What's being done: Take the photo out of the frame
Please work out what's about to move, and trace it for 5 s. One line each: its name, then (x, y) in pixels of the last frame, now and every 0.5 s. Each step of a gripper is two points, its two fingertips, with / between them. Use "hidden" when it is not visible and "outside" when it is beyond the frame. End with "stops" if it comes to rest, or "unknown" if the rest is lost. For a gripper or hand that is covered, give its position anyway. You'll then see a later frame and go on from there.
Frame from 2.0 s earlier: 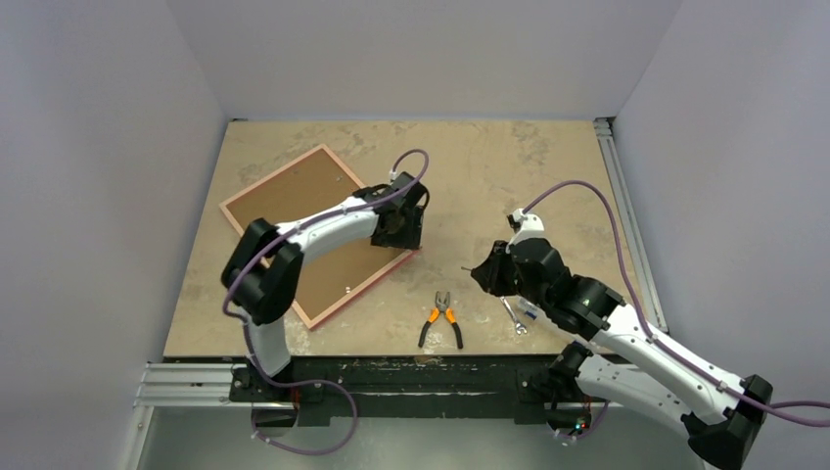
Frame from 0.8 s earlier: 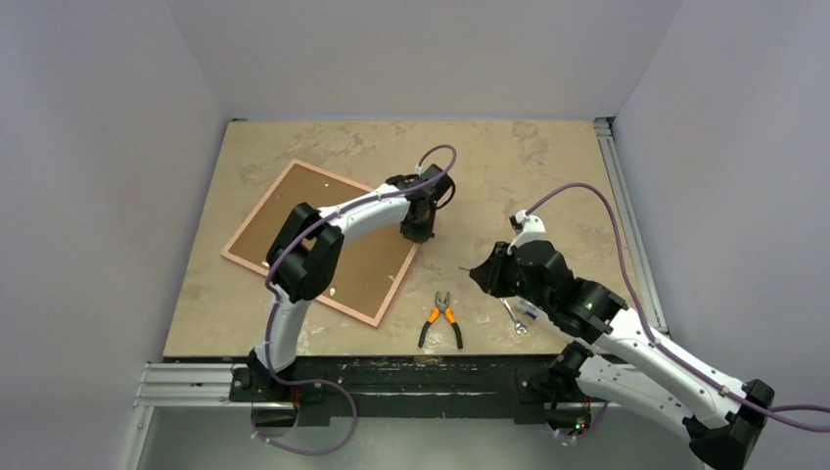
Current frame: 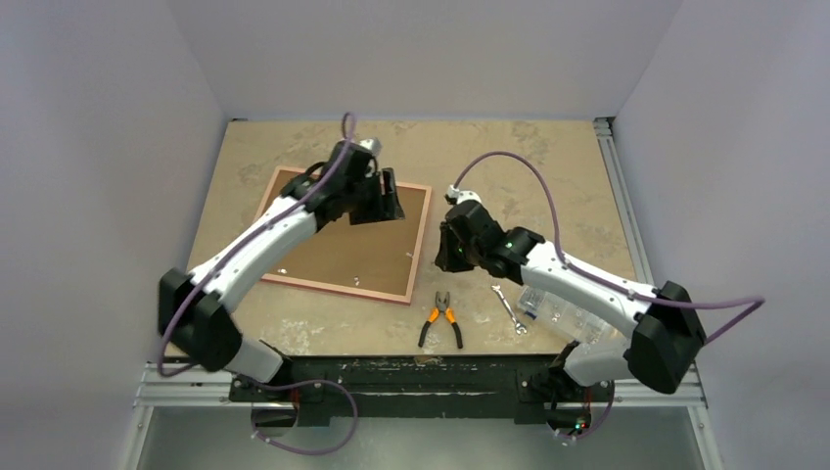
orange screwdriver: hidden hidden hidden hidden (411, 247) hidden hidden hidden hidden (547, 247) (547, 247)
robot's left gripper: (381, 219)/(403, 216) (361, 275)/(375, 272) (362, 281)/(376, 277) (364, 285)/(377, 280) (364, 286)/(378, 281) (362, 273)/(378, 269) (373, 254)/(390, 254) (363, 262)/(379, 264) (362, 264)/(378, 266) (359, 265)/(378, 269) (350, 281)/(370, 283)
robot's right gripper: (439, 262)/(444, 261) (411, 242)/(415, 241) (415, 244)/(420, 242) (412, 246)/(417, 244) (407, 251)/(412, 250) (456, 238)/(461, 237) (549, 223)/(554, 226) (559, 221)/(562, 225) (553, 233)/(558, 240) (550, 219)/(567, 232) (417, 231)/(444, 232)

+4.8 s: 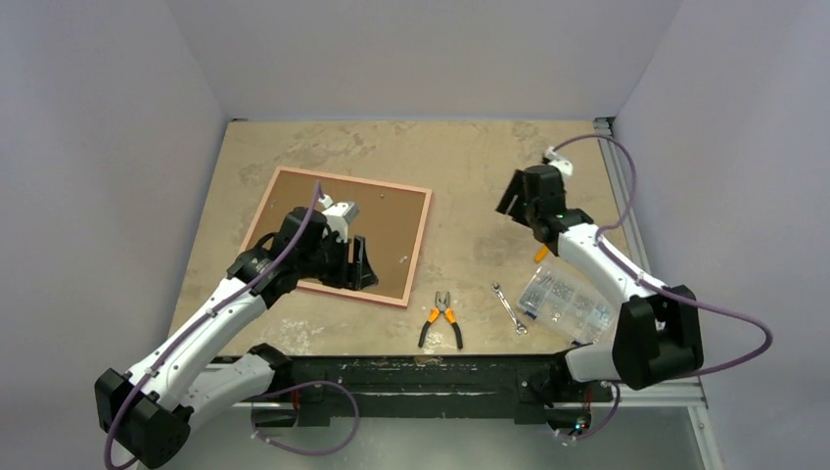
pink picture frame: (337, 234) (337, 234) (337, 234) (337, 234) (336, 236) (332, 235) (331, 232) (329, 225) (310, 198) (260, 159) (221, 179)
brown backing board: (337, 234) (337, 234) (337, 234) (337, 234) (336, 236) (332, 235) (331, 232) (329, 225) (311, 197) (267, 156) hidden
robot's left gripper: (357, 275)/(377, 279) (313, 284)/(347, 276) (300, 293)/(335, 269) (309, 310)/(335, 277) (318, 313)/(339, 278) (326, 304)/(338, 269) (325, 284)/(332, 251) (318, 268)/(321, 259) (296, 232)/(301, 225) (243, 183)/(254, 178) (200, 174)/(211, 175)
robot's right gripper: (502, 203)/(527, 213) (380, 290)/(403, 274) (384, 312)/(394, 290) (388, 302)/(390, 299) (382, 309)/(384, 305) (377, 305)/(379, 301) (374, 300)/(377, 296) (369, 294)/(372, 290) (390, 261)/(414, 242) (446, 255)/(472, 236) (439, 262)/(465, 242)

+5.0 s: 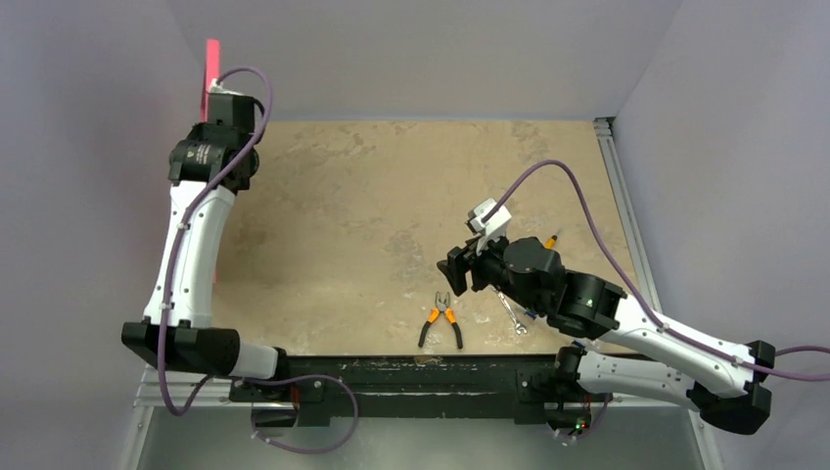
pink picture frame: (220, 179) (237, 211) (247, 208) (258, 202) (265, 203) (279, 214) (279, 214) (279, 214) (280, 214) (302, 208) (359, 194)
sunset photo: hidden (237, 212) (246, 210) (255, 208) (259, 209) (266, 217) stops
robot's left gripper: (200, 173)/(211, 175) (260, 186)/(267, 190) (286, 191)/(292, 196) (302, 186)/(307, 192) (309, 188)/(320, 198) (314, 198)/(351, 215) (295, 209)/(341, 209) (256, 211)/(304, 201) (233, 220)/(283, 205) stops
robot's right gripper: (439, 262)/(465, 242) (445, 266)/(471, 248) (450, 272)/(476, 255) (450, 278)/(475, 263) (453, 282)/(479, 269) (443, 279)/(471, 272) (396, 258)/(427, 259) (333, 252)/(363, 250) (345, 253)/(351, 252) (352, 245)/(359, 245) (414, 222)/(421, 222)

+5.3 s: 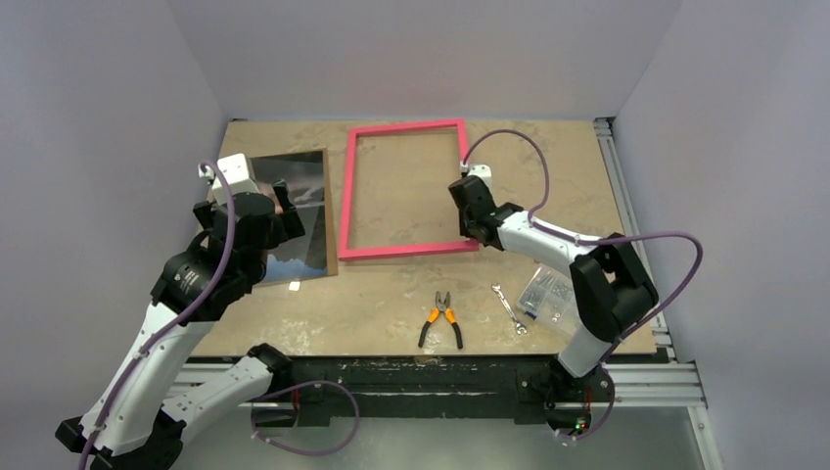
pink picture frame: (407, 190) (428, 200) stops
robot's left gripper: (241, 222)/(291, 208) (252, 222)/(301, 211) (280, 224)/(322, 217) (271, 230)/(307, 211) (262, 240)/(288, 212) (268, 237)/(291, 207) (262, 231)/(286, 201) (262, 231)/(286, 201) (263, 232)/(283, 207) (267, 243)/(282, 222) (269, 254)/(283, 232)
robot's right gripper: (468, 224)/(476, 224) (490, 234)/(497, 233) (478, 226)/(502, 222) (377, 235)/(396, 235) (319, 264)/(330, 267) (318, 268)/(327, 271) stops

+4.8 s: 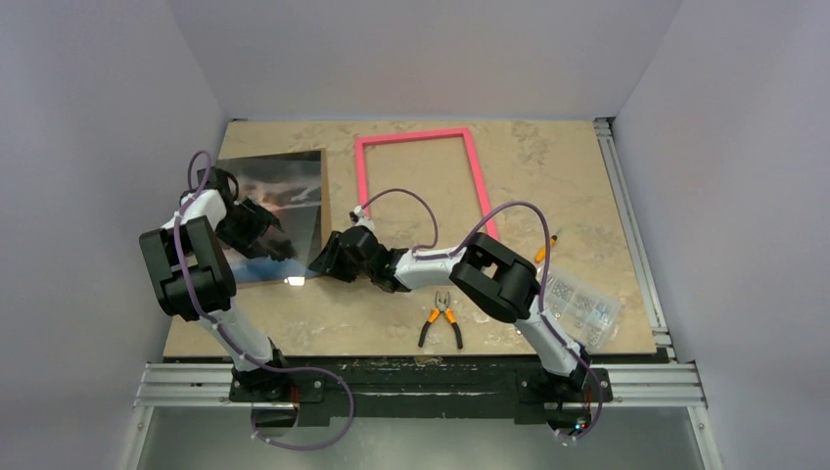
robot's left gripper: (268, 253)/(282, 232) (269, 254)/(283, 232) (269, 255)/(284, 233) (269, 255)/(284, 233) (269, 255)/(284, 233) (269, 250)/(285, 227) (276, 233)/(295, 211) (279, 238)/(298, 217) (277, 245)/(296, 223) stops
robot's right gripper: (312, 267)/(324, 271) (307, 269)/(320, 273) (303, 269)/(313, 271) (308, 269)/(316, 273) (309, 268)/(314, 271) (311, 267)/(312, 268) (332, 243)/(334, 243) (340, 251)/(342, 251) (336, 253)/(339, 254) (331, 255)/(339, 258) (331, 254)/(333, 254)

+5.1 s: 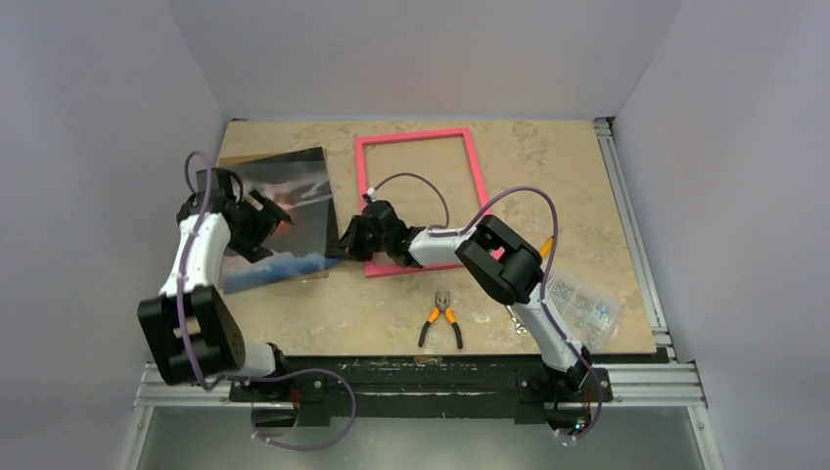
sunset photo: (278, 218) (280, 218) (281, 217) (286, 216) (300, 215) (322, 213) (351, 215) (377, 219) (355, 209) (310, 201) (303, 238)
robot's left gripper: (273, 252)/(293, 223) (294, 298)/(304, 261) (299, 295)/(303, 259) (299, 288)/(302, 254) (297, 285)/(301, 251) (297, 284)/(301, 250) (298, 283)/(301, 249) (295, 287)/(301, 251) (266, 237)/(277, 201) (231, 170)/(251, 135) (273, 191)/(298, 163)
robot's right gripper: (332, 253)/(333, 253) (335, 254)/(337, 254) (335, 253)/(337, 254) (337, 244)/(339, 244) (349, 248)/(350, 248) (357, 233)/(358, 234) (383, 233)/(385, 233) (419, 218)/(421, 218) (349, 139)/(351, 139) (295, 92)/(297, 92) (369, 183)/(371, 183)

